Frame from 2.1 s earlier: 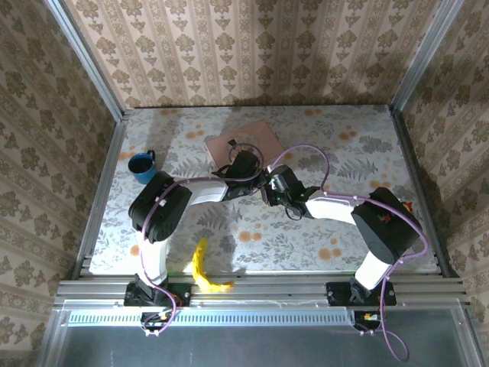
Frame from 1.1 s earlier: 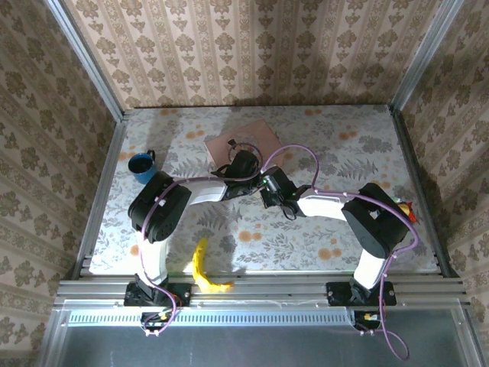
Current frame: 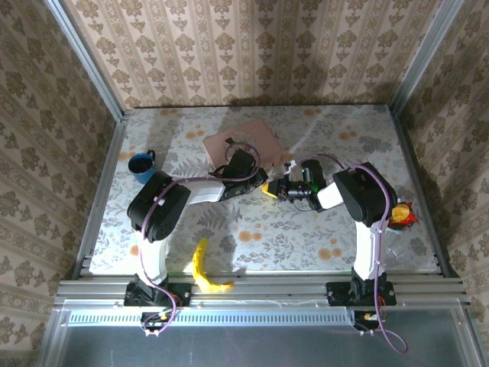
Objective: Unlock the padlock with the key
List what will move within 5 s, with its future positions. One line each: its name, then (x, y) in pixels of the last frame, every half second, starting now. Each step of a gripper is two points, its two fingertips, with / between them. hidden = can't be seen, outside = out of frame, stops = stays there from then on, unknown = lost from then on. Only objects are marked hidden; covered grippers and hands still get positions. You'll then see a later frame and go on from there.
robot's left gripper: (261, 181)/(265, 178) (261, 180)/(265, 177) (262, 187)/(273, 178) (252, 187)/(269, 173) (251, 183)/(266, 171) (263, 176)/(273, 169) (267, 172)/(269, 171) stops
robot's right gripper: (264, 189)/(265, 189) (265, 188)/(265, 188) (271, 181)/(271, 181) (272, 181)/(272, 181) (270, 184)/(270, 185) (268, 184)/(268, 184) (268, 182)/(269, 183) (272, 179)/(279, 181) (273, 187)/(281, 186) (267, 188)/(275, 185) (267, 188)/(275, 185)

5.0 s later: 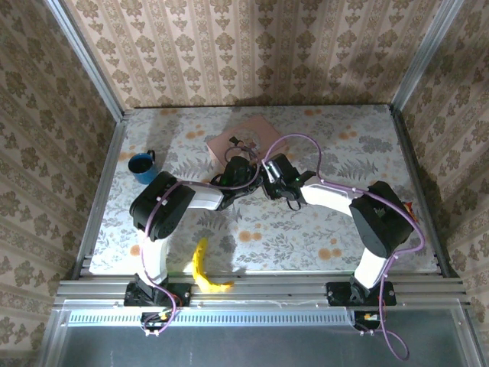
robot's left gripper: (267, 174)/(268, 173) (267, 174)/(268, 173) (267, 175)/(268, 173) (264, 175)/(266, 173) (264, 175)/(265, 173) (262, 176)/(263, 175) (259, 182)/(261, 181) stops
robot's right gripper: (267, 188)/(275, 185) (268, 188)/(275, 185) (270, 185)/(271, 185) (267, 186)/(268, 186) (265, 187)/(266, 187) (264, 187)/(266, 188) (274, 180)/(280, 180) (266, 194)/(273, 191) (264, 198)/(271, 193) (260, 195)/(267, 190) (261, 193)/(266, 190)

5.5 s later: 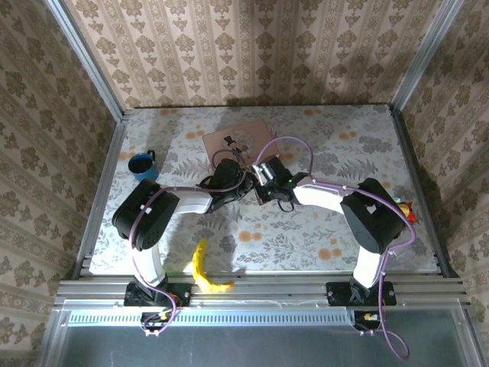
robot's left gripper: (255, 181)/(257, 180) (257, 185)/(262, 179) (248, 188)/(263, 174) (230, 180)/(249, 168) (203, 186)/(224, 174) (183, 188)/(204, 173) (184, 188)/(206, 174) (192, 185)/(213, 172) (197, 183)/(218, 170) (200, 175)/(223, 164) (214, 164)/(242, 159)
robot's right gripper: (260, 190)/(261, 190) (264, 187)/(265, 187) (267, 185)/(267, 185) (269, 180)/(269, 180) (270, 181)/(274, 181) (270, 182)/(277, 181) (268, 172)/(278, 170) (266, 175)/(275, 173) (265, 173)/(271, 172) (266, 173)/(268, 173) (270, 179)/(272, 180)

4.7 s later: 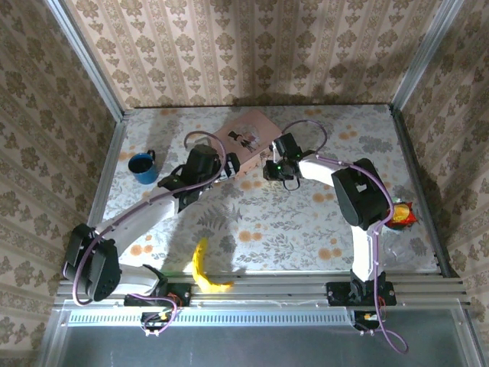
pink tin box: (247, 142) (251, 148) (253, 150) (254, 149) stops
small metal padlock: (264, 165) (269, 170) (271, 172) (272, 172) (273, 171) (273, 170) (273, 170) (274, 169) (274, 167) stops
robot's left gripper: (207, 168)/(232, 160) (216, 163)/(244, 159) (216, 171)/(243, 169) (217, 171)/(243, 169) (218, 172)/(244, 169) (219, 172)/(245, 169) (220, 172)/(246, 169) (221, 172)/(247, 169) (219, 170)/(244, 167) (226, 169)/(242, 166) (228, 169)/(241, 166)

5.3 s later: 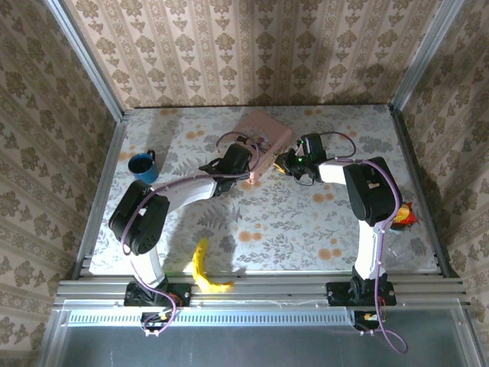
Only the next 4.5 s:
small metal padlock: (278, 162) (281, 160) (288, 163) (299, 176) (305, 184) (308, 185) stops
robot's left gripper: (229, 169)/(241, 166) (229, 169)/(240, 166) (209, 187)/(219, 184) (194, 180)/(204, 177) (188, 172)/(205, 165) (195, 168)/(218, 157) (206, 165)/(229, 154) (214, 166)/(235, 156) (221, 164)/(235, 157) (220, 152)/(227, 148)
robot's right gripper: (275, 163)/(277, 165) (278, 158)/(280, 160) (286, 162)/(287, 164) (297, 178)/(299, 180) (307, 190)/(309, 191) (307, 192)/(311, 192) (304, 179)/(315, 179) (287, 132)/(298, 133) (281, 125)/(288, 126) (286, 144)/(291, 145)

